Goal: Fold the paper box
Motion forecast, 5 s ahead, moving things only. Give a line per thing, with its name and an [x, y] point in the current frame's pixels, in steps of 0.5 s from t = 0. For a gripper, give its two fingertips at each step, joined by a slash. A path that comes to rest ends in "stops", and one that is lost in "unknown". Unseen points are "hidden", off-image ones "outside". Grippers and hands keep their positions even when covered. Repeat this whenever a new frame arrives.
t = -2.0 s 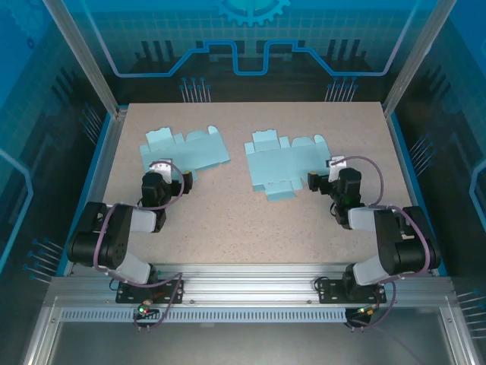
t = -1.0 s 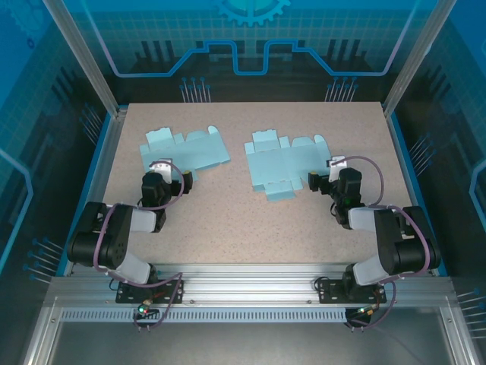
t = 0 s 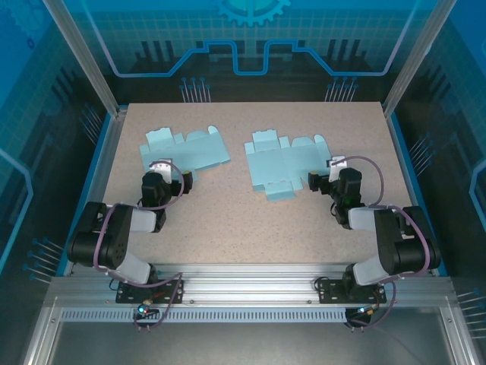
light blue paper box: [286, 163] [286, 163] [286, 163] [286, 163] [286, 163] [286, 163] [286, 162] [286, 160] [274, 143] [270, 129] [283, 146]
robot's left gripper: [161, 171]/[186, 172] [150, 160]/[177, 158] [183, 163]/[206, 159] [226, 201]/[248, 194] [251, 198]/[266, 189] [252, 199]/[263, 191] [255, 194]/[262, 188] [258, 182]/[258, 182] [251, 157]/[251, 157] [244, 144]/[244, 145] [242, 147]/[242, 147]
robot's right gripper: [314, 173]/[339, 169] [315, 169]/[340, 166] [335, 158]/[364, 162] [336, 165]/[365, 170] [338, 166]/[367, 172] [339, 165]/[368, 171] [337, 165]/[366, 170] [335, 165]/[364, 170] [330, 167]/[358, 171] [315, 162]/[342, 161] [311, 154]/[338, 143]

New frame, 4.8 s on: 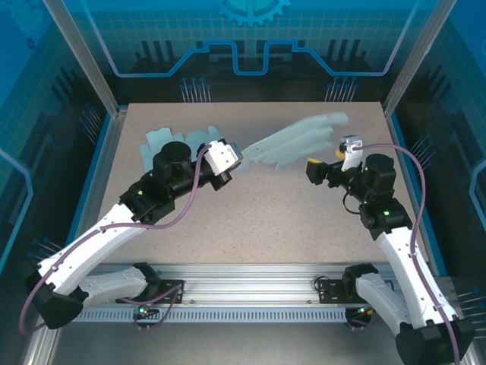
light blue paper box: [291, 142] [272, 152] [256, 154] [249, 151] [251, 151] [250, 156] [247, 172] [248, 178] [252, 176] [256, 176] [268, 173]
robot's left gripper: [242, 153]/[242, 153] [236, 139]/[236, 139] [232, 138]/[232, 138] [228, 125]/[228, 125] [228, 125]/[228, 125] [228, 127]/[228, 127] [216, 114]/[232, 146] [225, 128]/[232, 158] [231, 133]/[234, 149] [236, 143]/[236, 145] [253, 142]/[253, 142]
robot's right gripper: [310, 159]/[336, 152] [314, 161]/[342, 147] [296, 176]/[320, 156] [288, 201]/[310, 177] [278, 190]/[293, 175] [286, 179]/[286, 178] [284, 174]/[285, 173] [284, 179]/[284, 179] [282, 180]/[282, 180] [285, 177]/[285, 176] [302, 167]/[310, 165]

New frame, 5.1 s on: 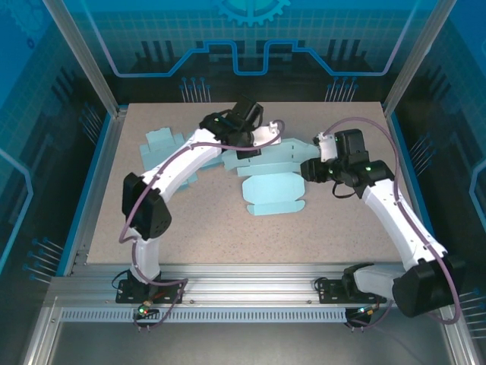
light blue paper box: [271, 172] [276, 175] [286, 172] [280, 173] [280, 176] stops
robot's left gripper: [256, 145]/[256, 145] [260, 150]/[260, 151] [267, 147]/[267, 147] [267, 150]/[267, 151] [268, 152]/[268, 152] [266, 152]/[266, 152] stops
robot's right gripper: [303, 169]/[312, 167] [323, 163]/[342, 166] [313, 160]/[328, 166] [305, 149]/[318, 154] [297, 145]/[310, 151] [291, 149]/[301, 154] [290, 149]/[302, 155] [293, 149]/[309, 156] [286, 150]/[296, 155] [307, 166]/[323, 173] [304, 178]/[314, 183]

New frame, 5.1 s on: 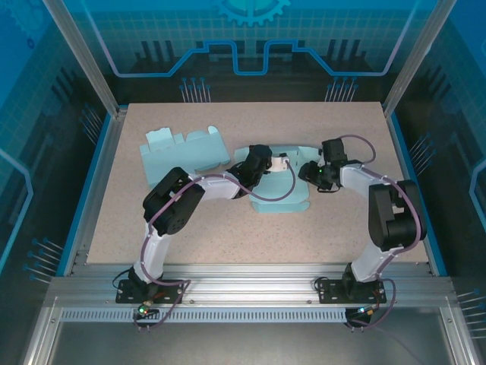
robot's right gripper: [302, 175]/[312, 180] [300, 175]/[310, 180] [295, 166]/[301, 169] [290, 166]/[294, 167] [314, 154]/[320, 157] [321, 147]/[326, 150] [311, 152]/[315, 155] [304, 154]/[307, 158] [297, 161]/[301, 165] [293, 162]/[299, 164] [292, 161]/[300, 163]

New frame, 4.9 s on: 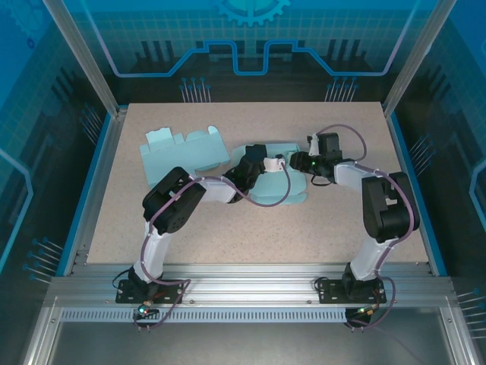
light blue paper box: [272, 171] [273, 169] [275, 168] [281, 172] [284, 176] stops
robot's left gripper: [263, 147]/[263, 148] [263, 148]/[263, 148] [263, 128]/[271, 150] [229, 117]/[256, 133] [217, 149]/[243, 150] [230, 161]/[254, 160] [237, 159]/[261, 157] [229, 188]/[251, 185] [250, 181]/[267, 179] [255, 172]/[271, 171] [243, 179]/[264, 174]
robot's right gripper: [292, 161]/[300, 163] [294, 161]/[296, 162] [297, 156]/[297, 156] [302, 161]/[302, 161] [306, 160]/[306, 160] stops

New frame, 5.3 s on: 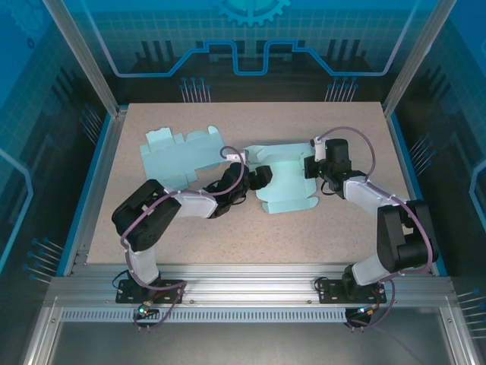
robot's left gripper: [251, 172]/[267, 169] [264, 167]/[277, 166] [258, 178]/[272, 179] [232, 170]/[248, 172] [212, 150]/[229, 149] [233, 152]/[247, 153] [243, 165]/[256, 167] [254, 170]/[266, 174] [258, 161]/[270, 167] [261, 153]/[270, 158] [266, 146]/[272, 150]

